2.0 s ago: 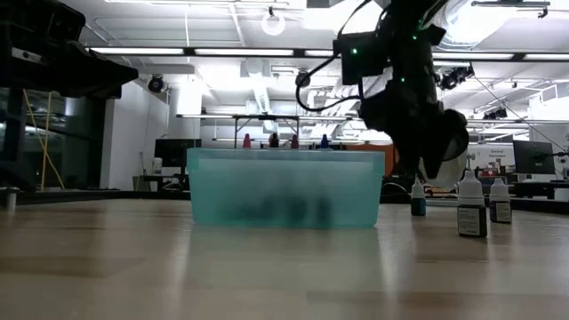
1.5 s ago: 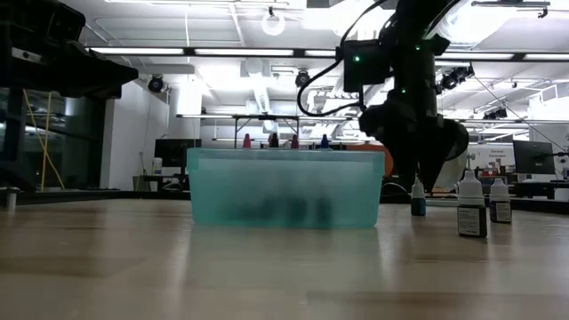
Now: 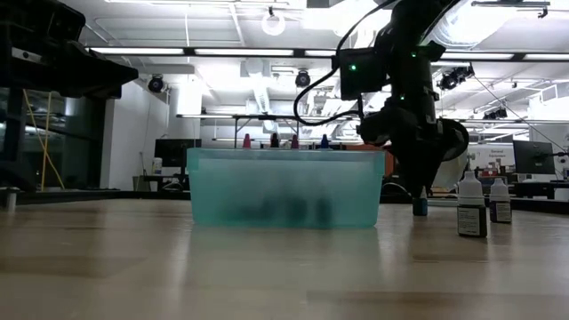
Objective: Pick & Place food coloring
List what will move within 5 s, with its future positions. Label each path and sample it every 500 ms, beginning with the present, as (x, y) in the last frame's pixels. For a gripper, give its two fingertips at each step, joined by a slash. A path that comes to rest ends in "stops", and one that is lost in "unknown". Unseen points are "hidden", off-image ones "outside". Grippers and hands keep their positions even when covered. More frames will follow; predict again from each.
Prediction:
teal food coloring bottle: (420, 196) (391, 139) (354, 89) (341, 110) (344, 147) (346, 170) (347, 189) (346, 194) (346, 198) stops
robot's right gripper: (417, 198)/(421, 198) (389, 138)/(393, 141) (349, 74)/(351, 79) (340, 102)/(339, 107) (342, 150)/(339, 151) (345, 167)/(340, 168) (350, 183)/(345, 182) (354, 182)/(343, 183) (349, 166)/(338, 167) (372, 115)/(369, 119) (426, 114)/(438, 117)

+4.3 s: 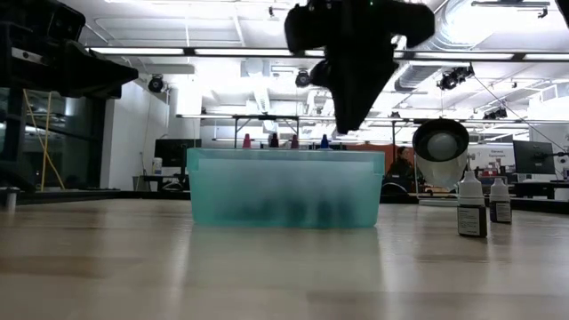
white-labeled food coloring bottle: (500, 201) (500, 201) (500, 201) (500, 201) (500, 201) (500, 201) (500, 201) (500, 201) (500, 199) (473, 165) (413, 87)
robot's right gripper: (351, 131)/(343, 134) (402, 109)/(407, 110) (466, 137)/(494, 143) (481, 181)/(513, 187) (480, 199)/(513, 200) (483, 199)/(509, 200) (488, 199)/(507, 200) (492, 199)/(504, 199) (497, 199)/(503, 199) (467, 169)/(473, 171) (408, 83)/(412, 88)

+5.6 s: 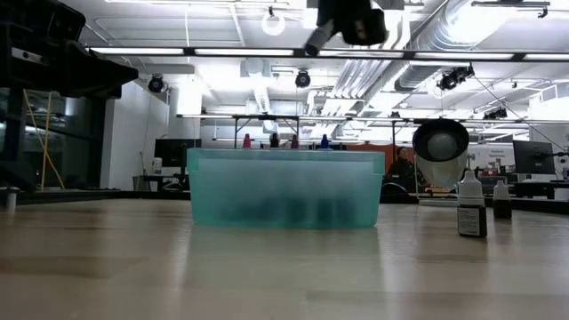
white-labeled food coloring bottle: (321, 36) (307, 112) (330, 182) (335, 198) stops
robot's right gripper: (317, 30)/(320, 36) (304, 110)/(306, 113) (327, 178)/(330, 179) (332, 191)/(334, 192) (335, 191)/(337, 192) (334, 190)/(338, 193) (329, 169)/(336, 175) (339, 106)/(349, 115) (410, 75)/(418, 79) (483, 97)/(496, 98) (495, 157)/(513, 159)

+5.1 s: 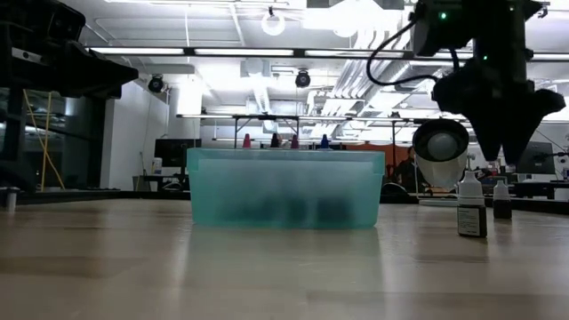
dark food coloring bottle: (501, 200) (501, 200) (501, 200) (498, 195) (493, 186) (487, 178) (433, 103) (391, 51) (342, 35) (321, 65) (316, 113)
robot's right gripper: (492, 163)/(511, 166) (491, 186)/(510, 187) (491, 199)/(510, 199) (494, 199)/(506, 199) (503, 198)/(508, 198) (485, 175)/(489, 176) (430, 92)/(432, 95) (392, 45)/(394, 49) (338, 26)/(339, 31) (323, 60)/(323, 64) (321, 108)/(320, 111)

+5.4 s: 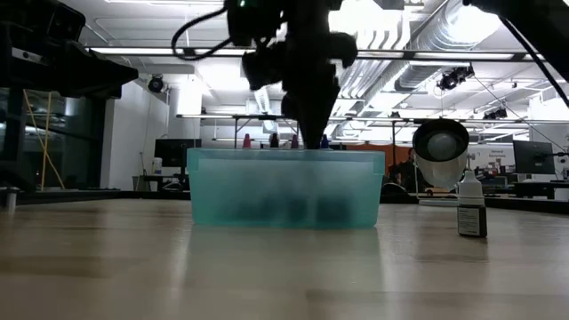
dark food coloring bottle: (312, 151) (312, 174) (312, 194) (312, 199) stops
robot's right gripper: (313, 152)/(312, 153) (317, 183)/(315, 183) (315, 183)/(314, 184) (314, 193)/(312, 193) (315, 195)/(310, 195) (316, 173)/(310, 174) (342, 112)/(336, 118) (389, 71)/(381, 80) (503, 56)/(484, 73) outside outside

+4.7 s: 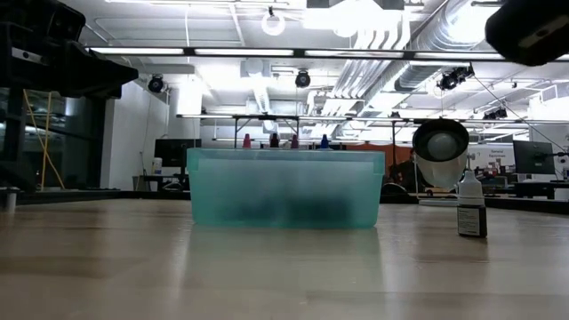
robot's right gripper: outside outside outside/(556, 179) outside/(537, 187) outside/(550, 186) outside/(549, 192) outside/(551, 213) outside/(552, 213) outside (545, 60)/(512, 72) outside

